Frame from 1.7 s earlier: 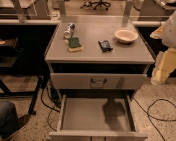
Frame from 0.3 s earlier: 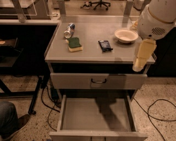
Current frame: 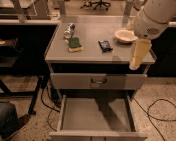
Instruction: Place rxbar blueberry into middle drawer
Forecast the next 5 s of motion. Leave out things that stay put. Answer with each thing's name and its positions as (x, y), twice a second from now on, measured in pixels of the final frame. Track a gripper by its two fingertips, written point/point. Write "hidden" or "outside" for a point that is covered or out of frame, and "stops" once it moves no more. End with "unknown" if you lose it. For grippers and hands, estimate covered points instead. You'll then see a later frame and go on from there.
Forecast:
robot gripper with yellow fingers: (127, 28)/(133, 69) (117, 25)/(126, 62) (112, 25)/(122, 58) (110, 26)/(120, 57) (108, 27)/(119, 56) (106, 27)/(117, 55) (104, 26)/(114, 53) (102, 25)/(112, 51) (101, 22)/(112, 47) (102, 22)/(112, 48) (103, 24)/(113, 49)

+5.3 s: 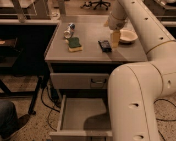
dark blue rxbar snack bar: (105, 46) (105, 46) (105, 46) (105, 46) (105, 46) (105, 46) (103, 43) (102, 42) (102, 40) (103, 36) (103, 34)
robot gripper with yellow fingers: (104, 26)/(114, 50) (101, 26)/(112, 50) (100, 28)/(110, 51) (99, 30)/(109, 52) (100, 34)/(108, 52) (100, 38)/(108, 51) (101, 40)/(105, 46) (101, 40)/(104, 45) (102, 37)/(104, 40) (103, 32)/(104, 35) (103, 30)/(104, 32)

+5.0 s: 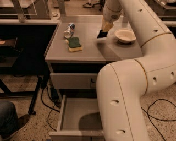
dark blue rxbar snack bar: (103, 34) (104, 33) (106, 33) (108, 34) (111, 38) (115, 45) (119, 60) (117, 66) (113, 71) (110, 77) (109, 81)
robot gripper with yellow fingers: (103, 30)/(104, 32) (104, 29)/(106, 31) (105, 28)/(107, 30) (107, 28)/(109, 31) (110, 32)/(112, 35) (116, 39)/(118, 42) (119, 54)/(121, 57) (117, 60)/(119, 63) (113, 66)/(115, 69) (109, 72)/(111, 74) (109, 76)/(110, 79)

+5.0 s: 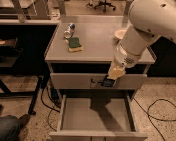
dark blue rxbar snack bar: (109, 81) (109, 86) (107, 89) (109, 94) (111, 103) (110, 104) (110, 107) (107, 109) (106, 109) (104, 110) (103, 112)
robot gripper with yellow fingers: (109, 76)/(110, 79) (108, 81)/(110, 83) (107, 84)/(108, 87) (109, 89)/(110, 91) (111, 98)/(112, 100) (111, 99)/(112, 102) (111, 103)/(112, 106) (109, 105)/(110, 107) (107, 105)/(108, 108) (106, 107)/(107, 109) (105, 108)/(106, 111)

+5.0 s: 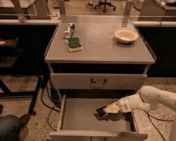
dark blue rxbar snack bar: (103, 112) (101, 115) (99, 117) (97, 114) (95, 112) (94, 113) (94, 114) (95, 117) (95, 119) stops
robot gripper with yellow fingers: (105, 108)/(106, 111) (103, 112)/(104, 114) (101, 114)/(102, 116) (99, 111)/(100, 113) (97, 109)/(98, 112) (96, 110)/(97, 112) (96, 111)/(97, 113) (98, 114)/(98, 116) (100, 116)/(100, 118) stops

